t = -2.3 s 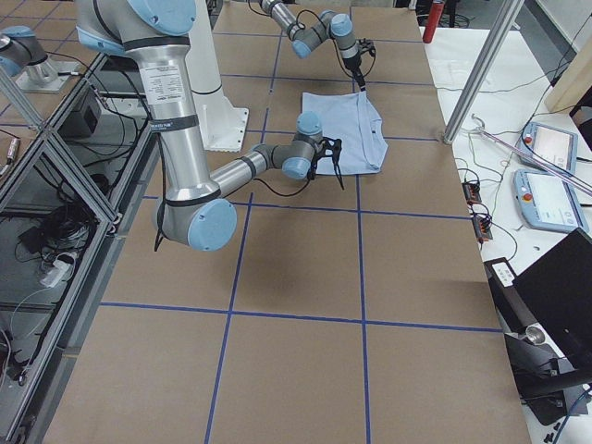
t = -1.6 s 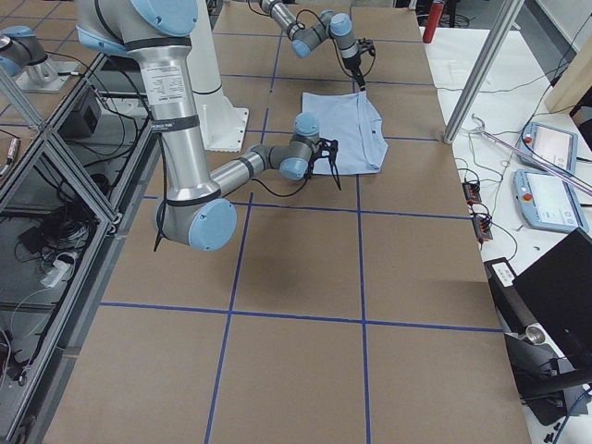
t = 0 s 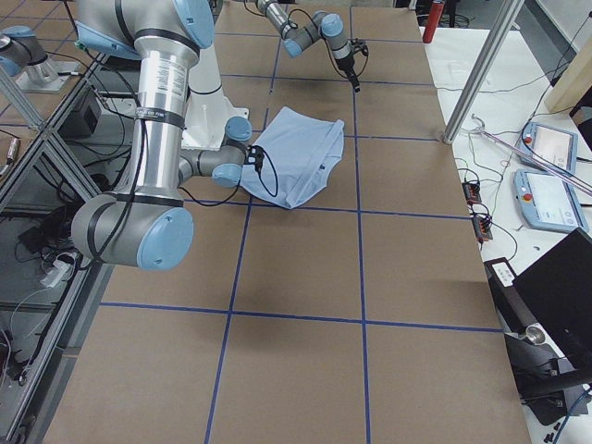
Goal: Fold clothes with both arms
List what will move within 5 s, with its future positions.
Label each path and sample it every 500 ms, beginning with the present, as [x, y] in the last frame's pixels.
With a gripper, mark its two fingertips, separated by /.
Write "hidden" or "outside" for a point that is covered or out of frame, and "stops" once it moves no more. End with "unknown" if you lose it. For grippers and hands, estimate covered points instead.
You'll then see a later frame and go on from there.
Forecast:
light blue shirt: [293, 157] [284, 160] [276, 162] [276, 162] [276, 162] [276, 162] [276, 162] [277, 161] [287, 157] [307, 150] [320, 144]
robot's left gripper: [352, 81]/[358, 91] [344, 84]/[349, 94] [319, 88]/[325, 96] [282, 104]/[292, 112] [273, 109]/[283, 116] [276, 111]/[283, 116] [277, 113]/[280, 115] [279, 111]/[279, 111] [304, 105]/[304, 105] [339, 102]/[339, 102] [373, 95]/[373, 95]
robot's right gripper: [234, 175]/[234, 175] [207, 174]/[207, 185] [245, 154]/[243, 175] [278, 141]/[276, 163] [283, 139]/[281, 161] stops

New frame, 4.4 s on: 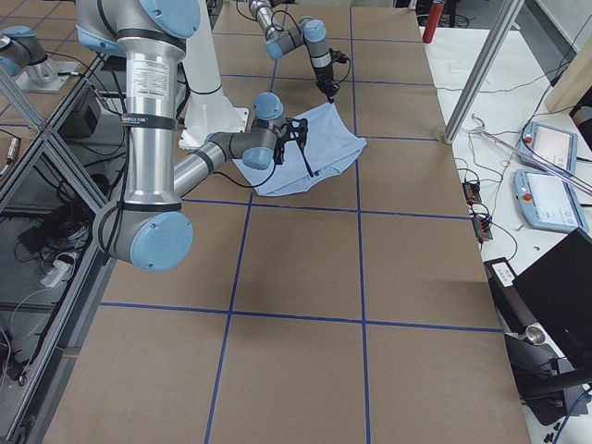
light blue shirt: [303, 152] [317, 146] [330, 140] [344, 134] stops
robot's left gripper: [329, 103]/[330, 103] [365, 96]/[366, 96] [393, 102]/[393, 102] [398, 100]/[401, 102] [386, 91]/[393, 98] [367, 78]/[373, 85] [355, 71]/[360, 79] [351, 73]/[356, 81] stops
robot's right gripper: [283, 138]/[281, 160] [285, 136]/[283, 158] [287, 138]/[285, 161] [289, 140]/[287, 162] [297, 140]/[296, 161] [303, 133]/[304, 151] [290, 129]/[296, 143] [284, 133]/[291, 143] [287, 140]/[293, 145] stops

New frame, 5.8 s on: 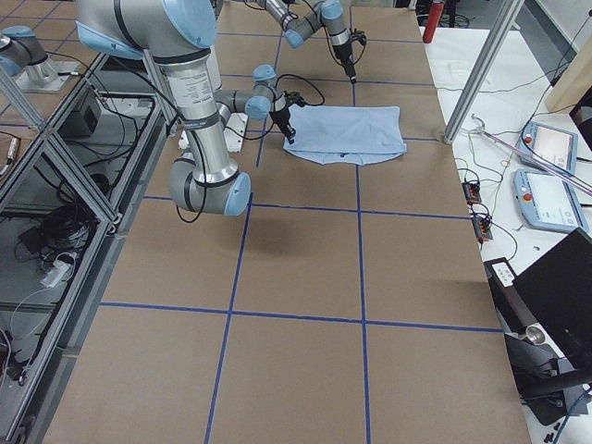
robot's left gripper: [348, 76]/[353, 84] [348, 76]/[353, 84] [349, 76]/[353, 84] [349, 76]/[353, 84] [344, 78]/[349, 85] [309, 94]/[317, 100] [287, 104]/[298, 111] [280, 106]/[290, 115] [279, 108]/[288, 116] stops
robot's right gripper: [290, 142]/[292, 144] [298, 144]/[298, 144] [287, 158]/[287, 159] [292, 158]/[292, 161] [303, 140]/[303, 155] [306, 132]/[306, 149] stops

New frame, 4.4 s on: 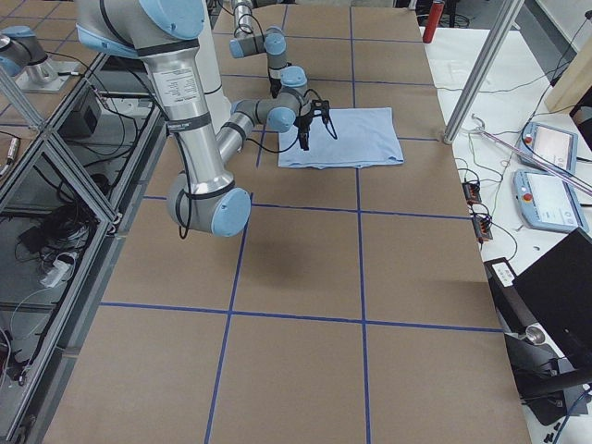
robot's right gripper: [307, 132]/[306, 150] [307, 133]/[306, 151] [307, 133]/[306, 151] [306, 132]/[306, 150] [299, 131]/[296, 148] [290, 134]/[281, 150] [288, 145]/[278, 160] [287, 149]/[277, 163] [287, 151]/[277, 165] [286, 153]/[279, 163] [283, 156]/[283, 157]

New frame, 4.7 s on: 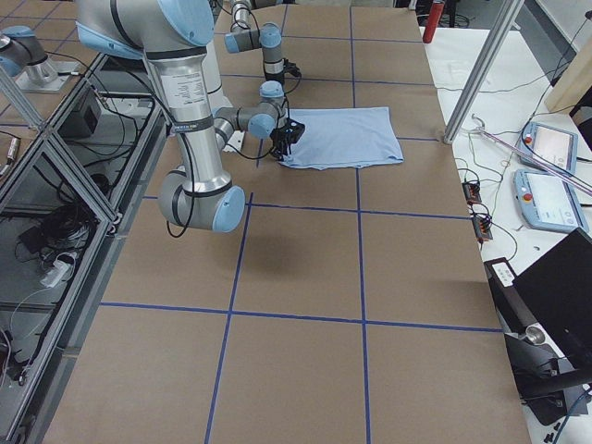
light blue shirt: [339, 138] [334, 135] [329, 133] [324, 131] [320, 131] [317, 131] [322, 132] [326, 132] stops
robot's left gripper: [279, 112]/[279, 112] [279, 112]/[279, 112] [272, 107]/[272, 107] [253, 95]/[253, 95] [260, 92]/[260, 92] [283, 89]/[283, 89] [301, 91]/[301, 91] [329, 96]/[329, 96] [349, 88]/[355, 94] [354, 78]/[361, 87] [355, 77]/[361, 86]
robot's right gripper: [285, 155]/[280, 162] [284, 154]/[283, 155] [283, 145]/[282, 146] [257, 134]/[256, 135] [261, 134]/[261, 134] [299, 128]/[298, 129] [318, 126]/[318, 127] [339, 129]/[338, 131] [365, 129]/[359, 141] [368, 124]/[361, 140] [344, 130]/[341, 144]

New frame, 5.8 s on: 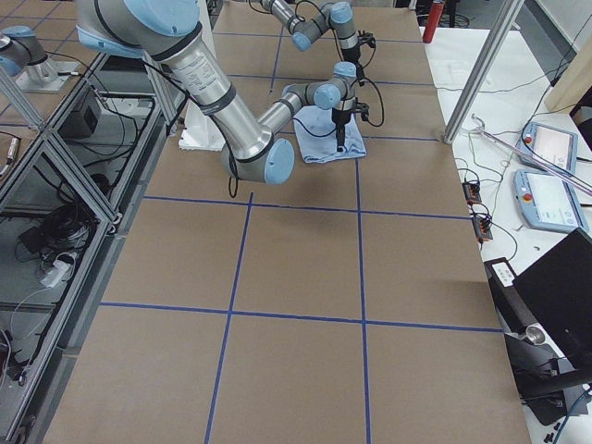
robot's left gripper: [355, 77]/[361, 86] [355, 77]/[362, 86] [360, 70]/[365, 78] [375, 29]/[377, 39] outside outside outside outside outside stops
robot's right gripper: [339, 140]/[340, 152] [354, 150]/[356, 162] [375, 148]/[378, 162] [393, 162]/[399, 181] [392, 224]/[403, 251] [354, 279]/[366, 312] [328, 294]/[336, 329] [331, 289]/[333, 324] [335, 281]/[337, 315] stops

